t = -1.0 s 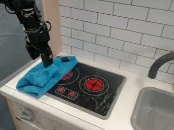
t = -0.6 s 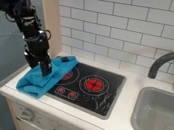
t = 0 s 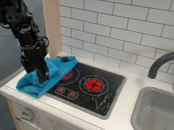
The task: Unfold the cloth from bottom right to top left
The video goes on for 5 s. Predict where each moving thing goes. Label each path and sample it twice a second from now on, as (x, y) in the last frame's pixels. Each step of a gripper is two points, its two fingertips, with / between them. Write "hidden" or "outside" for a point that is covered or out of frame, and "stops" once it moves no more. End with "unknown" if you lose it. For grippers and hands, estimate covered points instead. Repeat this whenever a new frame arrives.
blue cloth: (46, 76) (47, 76) (47, 76) (48, 77) (47, 77) (43, 77) (39, 76) (38, 77) stops
black robot gripper: (30, 72)/(43, 82) (36, 78)/(46, 85) (41, 83)/(48, 88) (45, 84)/(49, 86) (33, 73)/(37, 75) (15, 70)/(17, 71) (0, 70)/(1, 72) (0, 73)/(2, 74) (0, 73)/(3, 75) (0, 59)/(12, 63) (2, 53)/(19, 56)

